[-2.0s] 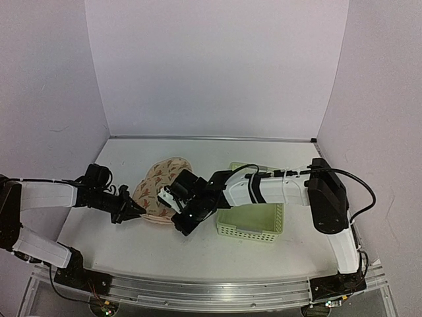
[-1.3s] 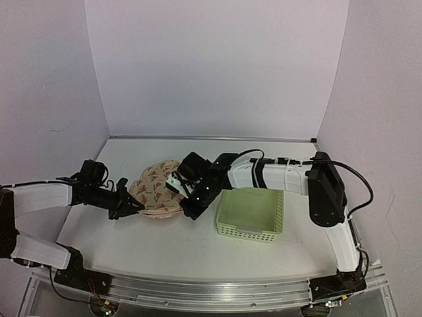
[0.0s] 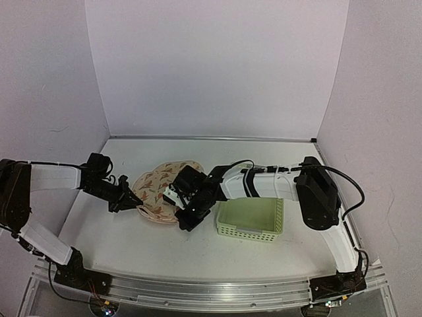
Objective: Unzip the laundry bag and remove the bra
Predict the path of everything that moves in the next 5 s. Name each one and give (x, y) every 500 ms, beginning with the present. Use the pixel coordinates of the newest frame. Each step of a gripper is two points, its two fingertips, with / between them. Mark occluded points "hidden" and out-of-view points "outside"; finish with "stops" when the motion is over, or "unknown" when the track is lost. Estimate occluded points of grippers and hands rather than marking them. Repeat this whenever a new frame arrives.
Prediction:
patterned zip laundry bag: (166, 190) (168, 187) (168, 187) (168, 187) (169, 187) (171, 186) stops
robot's left gripper: (141, 205)/(142, 203) (130, 204)/(141, 194) (127, 219)/(139, 203) (133, 217)/(140, 196) (139, 219)/(146, 198) (146, 213)/(151, 201) (148, 207)/(148, 207) (147, 210)/(148, 209) (146, 208)/(146, 208) (146, 208)/(147, 207) (147, 205)/(148, 204)
robot's right gripper: (182, 228)/(182, 228) (166, 216)/(166, 216) (163, 217)/(163, 217) (162, 217)/(162, 217) (162, 218)/(162, 218) (164, 222)/(164, 222) (166, 224)/(166, 224) (169, 222)/(169, 222) (169, 220)/(176, 217) (180, 197)/(192, 193) (210, 183)/(231, 182)

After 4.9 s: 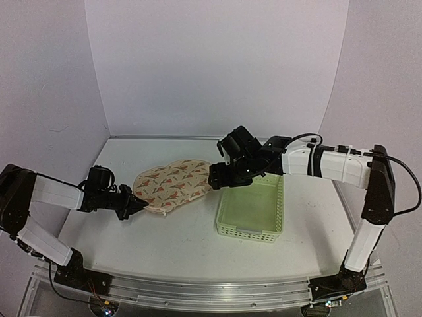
green plastic basket: (251, 203) (251, 203) (251, 203) (254, 199) (259, 195) (266, 189) stops
robot's left gripper: (147, 205)/(147, 204) (147, 204)/(148, 204) (147, 204)/(148, 204) (147, 204)/(147, 204) (146, 203)/(146, 202) (148, 203)/(149, 202) (145, 210)/(148, 201) (139, 209)/(147, 196) (140, 172)/(151, 164) (142, 154)/(156, 152) (151, 165)/(163, 163)
robot's right gripper: (209, 182)/(229, 180) (215, 191)/(234, 192) (216, 189)/(228, 190) (224, 187)/(227, 187) (228, 185)/(229, 185) (238, 179)/(240, 179) (230, 183)/(244, 181) (223, 169)/(240, 168) (220, 168)/(237, 167) (220, 165)/(237, 164) (223, 167)/(240, 167)

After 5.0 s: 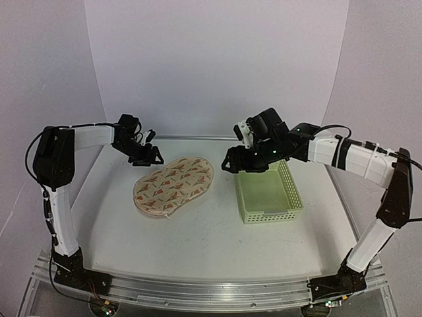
patterned zip laundry bag: (173, 187) (173, 187) (173, 187) (171, 187) (159, 189) (151, 190) (154, 190) (160, 191) (168, 195) (175, 197) (178, 199)
robot's left gripper: (151, 165)/(163, 163) (157, 170)/(165, 168) (157, 175)/(159, 175) (154, 170)/(154, 170) (137, 185)/(137, 185) (128, 177)/(128, 177) (151, 169)/(151, 169) (184, 162)/(184, 162) (211, 178)/(211, 178) (226, 190)/(226, 190) (223, 191)/(232, 189)
robot's right gripper: (223, 167)/(240, 167) (224, 169)/(241, 169) (224, 170)/(240, 171) (222, 172)/(239, 172) (218, 175)/(235, 175) (214, 176)/(231, 175) (214, 169)/(237, 168) (235, 159)/(260, 160) (253, 155)/(276, 159) (255, 153)/(277, 156) (252, 156)/(274, 159)

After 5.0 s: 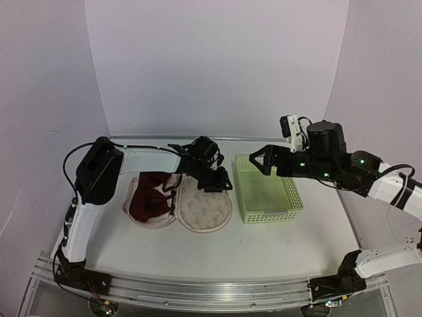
dark red bra: (152, 191) (152, 191) (152, 191) (152, 191) (152, 191) (152, 191) (154, 191) (154, 190) (154, 187) (153, 169) (153, 149)
robot's left gripper: (223, 191)/(232, 189) (203, 153)/(217, 148) (148, 149)/(165, 142) (122, 185)/(139, 177) (130, 195)/(144, 186) (134, 188)/(147, 179) (141, 188)/(149, 181) (145, 183)/(145, 183) (143, 173)/(144, 172) (142, 147)/(142, 147) (146, 119)/(146, 119)
robot's right gripper: (251, 157)/(273, 160) (235, 166)/(257, 167) (212, 174)/(233, 174) (208, 178)/(230, 177) (208, 177)/(230, 177) (210, 176)/(232, 175) (211, 178)/(233, 178) (211, 179)/(233, 178) (211, 180)/(233, 180) (211, 181)/(233, 180) (212, 177)/(235, 177)

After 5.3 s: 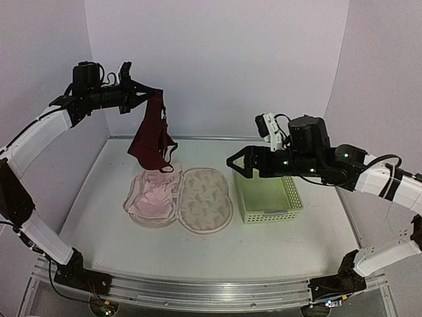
dark red bra: (152, 136) (183, 126) (221, 124) (245, 134) (257, 142) (261, 148) (268, 159) (264, 174) (261, 184) stops
robot's left gripper: (155, 92)/(155, 92) (183, 76)/(183, 76) (224, 76)/(224, 76) (253, 84)/(253, 84) (264, 97)/(264, 97) (270, 110)/(270, 110) (275, 120)/(275, 120) (273, 143)/(273, 143) (265, 166)/(265, 165) (257, 179)/(260, 171) (249, 176)/(252, 167)
robot's right gripper: (228, 162)/(250, 162) (271, 158)/(297, 164) (296, 158)/(322, 169) (306, 159)/(329, 171) (308, 161)/(330, 173) (309, 164)/(331, 176) (310, 166)/(331, 178) (308, 168)/(330, 180) (303, 171)/(325, 182) (298, 174)/(321, 184) (293, 176)/(317, 186)

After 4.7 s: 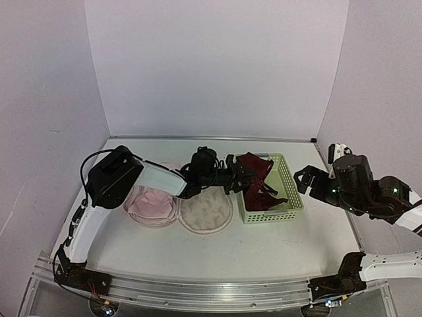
robot's left gripper: (253, 181)/(256, 173) (247, 178)/(251, 169) (244, 182)/(250, 173) (229, 177)/(237, 169) (176, 157)/(189, 151) (127, 172)/(143, 166) (119, 193)/(134, 188) (120, 199)/(134, 193) stops
robot's right gripper: (296, 175)/(319, 185) (291, 176)/(316, 185) (290, 175)/(314, 185) (277, 174)/(303, 181) (237, 177)/(263, 180) (184, 177)/(208, 182) (167, 182)/(185, 190) (162, 186)/(175, 195) (159, 186)/(170, 195) (160, 189)/(165, 194) (161, 191)/(161, 191)

